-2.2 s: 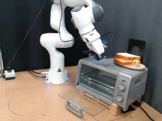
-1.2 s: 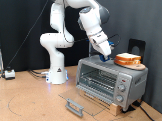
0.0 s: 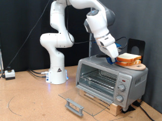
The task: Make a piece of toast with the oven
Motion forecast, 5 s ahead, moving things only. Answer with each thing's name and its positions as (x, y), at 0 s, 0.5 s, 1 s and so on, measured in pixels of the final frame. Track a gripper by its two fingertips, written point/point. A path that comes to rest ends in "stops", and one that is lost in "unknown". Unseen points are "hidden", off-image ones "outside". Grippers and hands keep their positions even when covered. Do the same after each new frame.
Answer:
slice of white bread: (129, 57) (129, 56) (126, 52) (124, 54) (121, 56) (120, 57) (119, 57) (117, 56) stops
black-handled spatula with blue grip block: (112, 59) (113, 59) (111, 58) (108, 59) (106, 60) (105, 61) (104, 62) stops
gripper: (113, 61)/(110, 59) (113, 61)/(111, 59) (110, 60)/(108, 58) (108, 59)/(105, 57) (105, 61)/(102, 59) (104, 63)/(102, 61) (104, 63)/(101, 61) (103, 63)/(100, 60) stops

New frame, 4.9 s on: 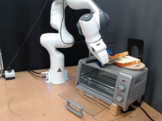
black-handled spatula with blue grip block: (103, 62) (104, 62) (106, 62) (108, 63) (98, 60) (81, 58) (70, 52) (67, 48) (72, 50) (79, 53) (85, 56)
gripper: (102, 64)/(99, 62) (102, 64)/(99, 61) (105, 65)/(103, 62) (108, 66)/(106, 63) (98, 62)/(97, 60) (79, 61)/(77, 58) (68, 54)/(66, 51) (65, 49)/(63, 46) (72, 52)/(70, 49) (79, 55)/(77, 52) (84, 58)/(82, 55)

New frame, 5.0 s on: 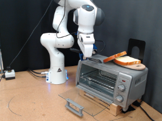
slice of white bread: (115, 57) (115, 57) (115, 57) (115, 56) (117, 54) (119, 54) (122, 55) (125, 56) (128, 57) (131, 58) (133, 56)
black-handled spatula with blue grip block: (85, 56) (87, 57) (89, 57) (91, 55) (93, 52) (97, 52) (101, 53) (106, 54) (110, 56) (115, 57) (117, 58)
gripper: (84, 58)/(82, 55) (86, 59)/(85, 56) (88, 59)/(86, 56) (91, 57)/(89, 54) (93, 52)/(91, 49) (96, 53)/(93, 50) (101, 54)/(98, 51) (106, 55)/(104, 53) (111, 57)/(109, 55) (114, 59)/(112, 57) (117, 59)/(114, 57)

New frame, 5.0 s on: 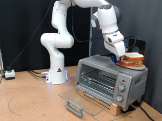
slice of white bread: (133, 56) (134, 53) (131, 49) (127, 50) (123, 54) (123, 55) (122, 56) (125, 56) (127, 55) (123, 56) (119, 57)
black-handled spatula with blue grip block: (117, 58) (118, 56) (116, 54) (107, 54) (99, 56) (100, 57) (102, 57) (107, 56) (113, 55) (109, 56) (105, 57)
gripper: (117, 59)/(114, 57) (118, 59)/(115, 57) (117, 56)/(114, 54) (106, 55)/(104, 53) (99, 58)/(97, 56) (100, 58)/(97, 56) (101, 59)/(98, 57) (108, 57)/(105, 55) (113, 57)/(110, 55) (113, 57)/(110, 55) (108, 57)/(106, 56)

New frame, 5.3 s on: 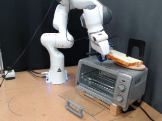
slice of white bread: (117, 57) (116, 60) (118, 59) (123, 59) (124, 62) (118, 69) (103, 92) (87, 108) stops
black-handled spatula with blue grip block: (103, 57) (99, 59) (101, 59) (106, 57) (106, 56) (97, 55) (87, 51) (83, 49) (78, 51) (70, 56) (61, 62)
gripper: (103, 59)/(101, 57) (98, 61)/(96, 59) (100, 61)/(97, 60) (107, 59)/(104, 58) (106, 57)/(104, 57) (97, 57)/(95, 56) (87, 53)/(85, 51) (82, 51)/(80, 49) (80, 51)/(77, 50) (64, 60)/(64, 58) (61, 64)/(60, 62)

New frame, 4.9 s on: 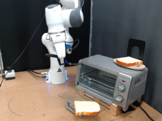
slice of white bread: (87, 108) (87, 108) (87, 108) (87, 108) (87, 108) (87, 108) (87, 108) (87, 108) (87, 107) (87, 106) (87, 104)
black-handled spatula with blue grip block: (63, 60) (55, 71) (52, 74) (49, 78) (48, 84) (48, 94) (50, 106) (51, 118) (62, 113) (63, 110) (63, 108)
gripper: (62, 62)/(61, 60) (54, 73)/(54, 72) (51, 77)/(50, 75) (47, 82)/(45, 80) (48, 85)/(45, 83) (45, 97)/(42, 95) (40, 112)/(38, 108) (50, 120)/(47, 117) (62, 116)/(59, 112) (63, 112)/(59, 109) (63, 111)/(59, 108)

